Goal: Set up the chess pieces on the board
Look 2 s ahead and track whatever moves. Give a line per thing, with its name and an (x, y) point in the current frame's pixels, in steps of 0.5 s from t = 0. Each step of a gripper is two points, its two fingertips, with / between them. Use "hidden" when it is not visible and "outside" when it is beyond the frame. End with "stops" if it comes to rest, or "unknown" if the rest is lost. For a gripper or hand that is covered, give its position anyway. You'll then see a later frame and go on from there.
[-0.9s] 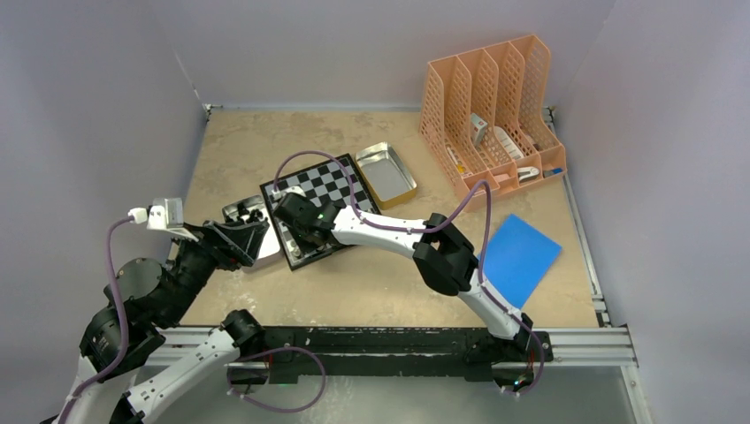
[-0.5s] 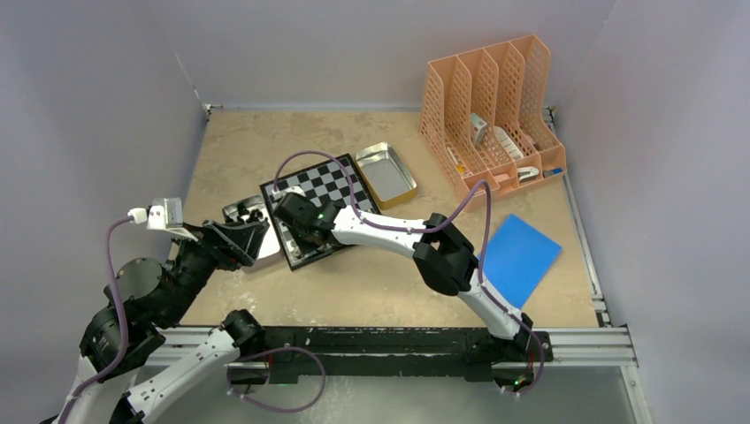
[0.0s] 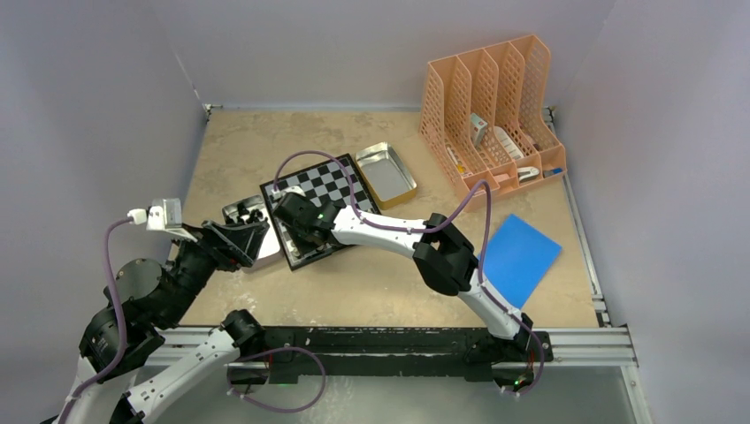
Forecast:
robot's left gripper: (244, 221)/(267, 221) (246, 222)/(268, 223) (263, 216)/(288, 224) (302, 227)/(324, 239) (306, 236)/(328, 245)
robot's right gripper: (303, 248)/(310, 243) (298, 233)/(306, 229) (330, 192)/(351, 187) (369, 196)/(405, 192) (407, 200)/(440, 201)

